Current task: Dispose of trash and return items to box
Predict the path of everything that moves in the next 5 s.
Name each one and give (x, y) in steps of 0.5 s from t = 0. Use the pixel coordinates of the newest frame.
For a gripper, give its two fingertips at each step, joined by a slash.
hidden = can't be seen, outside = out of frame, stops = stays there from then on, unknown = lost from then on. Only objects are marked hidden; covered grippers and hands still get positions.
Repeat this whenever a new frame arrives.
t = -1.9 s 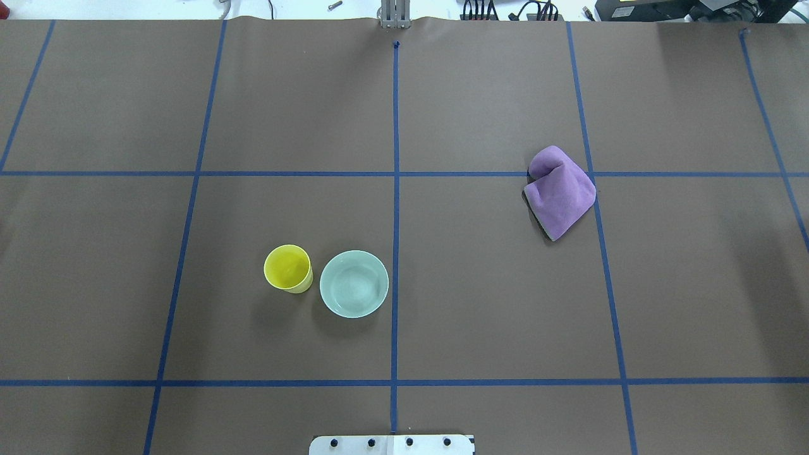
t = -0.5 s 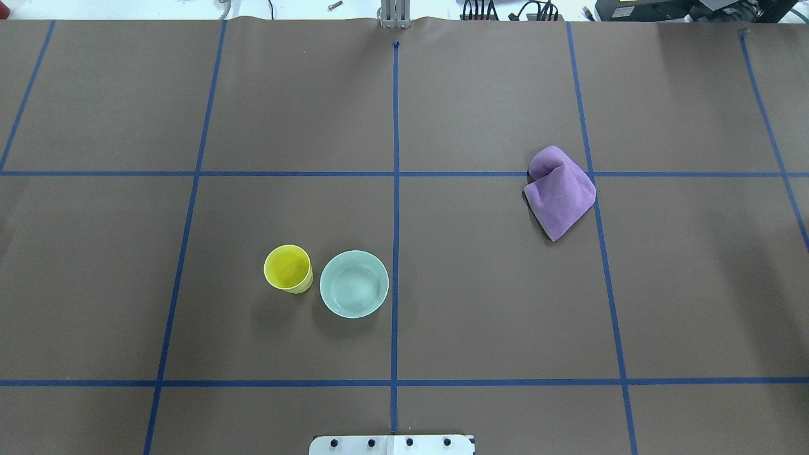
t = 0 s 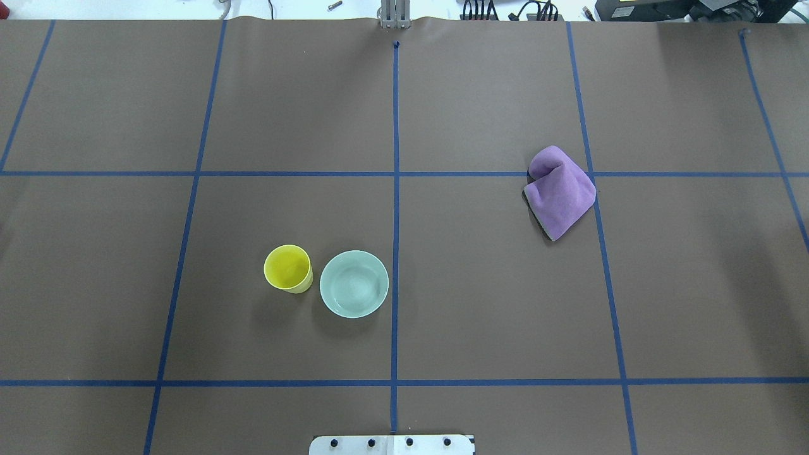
yellow cup: (288, 269) (288, 269) (288, 269) (288, 269) (289, 269) (289, 269) (291, 269) (276, 249) (175, 212) (46, 180) hidden
robot's left gripper: outside outside (51, 177)/(98, 184) (185, 235)/(236, 233) (235, 256)/(283, 253) (256, 266)/(289, 265) (271, 272)/(281, 271) (258, 249)/(259, 249) (154, 209)/(156, 209) (3, 159)/(4, 159) outside
robot's right gripper: outside outside (801, 164)/outside (731, 170)/(786, 172) (720, 174)/(776, 176) (720, 175)/(776, 176) (720, 175)/(775, 176) (719, 175)/(774, 177) (717, 177)/(772, 178) stops

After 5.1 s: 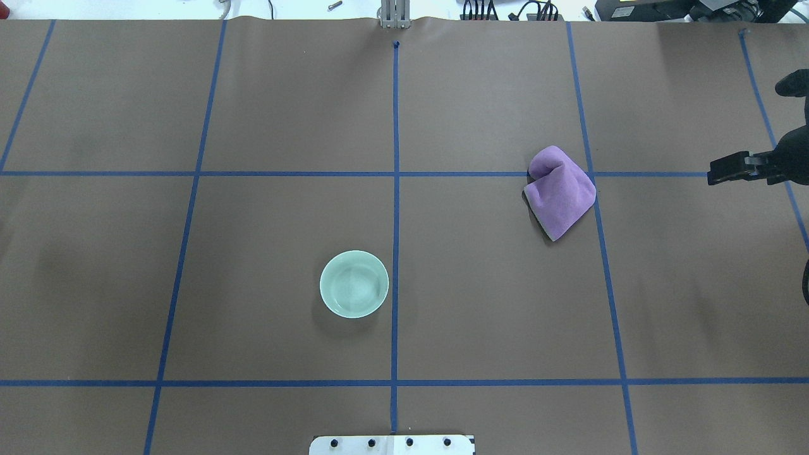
robot's left gripper: outside outside outside outside outside outside outside outside (117, 205)/(172, 200) (237, 259)/(289, 257) (277, 283)/(326, 282)

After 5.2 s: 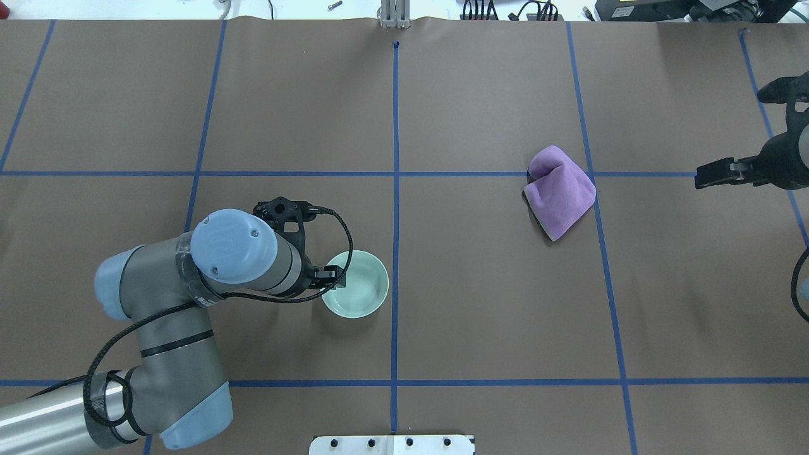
pale green bowl: (354, 283) (355, 282) (358, 278) (312, 263) (224, 243) (24, 209) hidden hidden hidden hidden hidden
robot's left gripper: (287, 283)/(334, 283) (311, 282)/(340, 282) (330, 278)/(331, 278) (272, 256)/(273, 256) (124, 221)/(125, 221) outside outside outside outside outside outside

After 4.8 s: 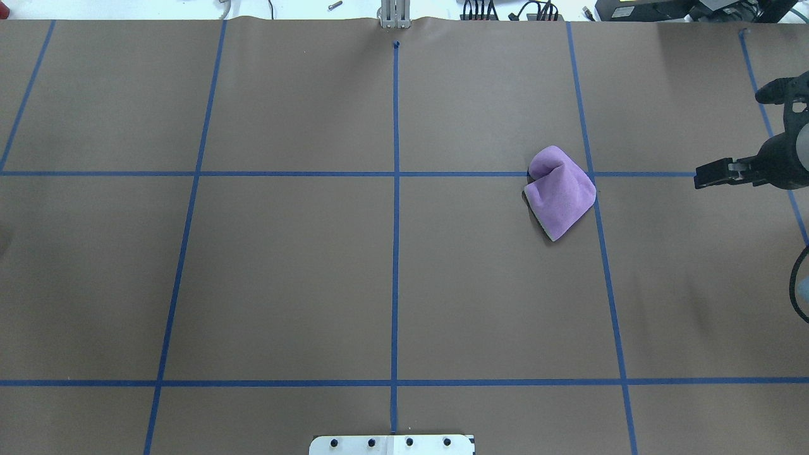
purple cloth: (559, 192) (559, 192) (559, 192) (559, 192) (559, 192) (559, 192) (551, 188) (542, 183) (632, 172) (736, 160) (800, 153)
robot's right gripper: (700, 182)/(754, 179) (700, 182)/(754, 179) (698, 180)/(752, 178) (691, 178)/(744, 176) (596, 162)/(645, 166) (543, 156)/(590, 161) (558, 163)/(579, 166) (561, 158)/(563, 158) (610, 142)/(613, 142) (753, 130)/(755, 130) outside

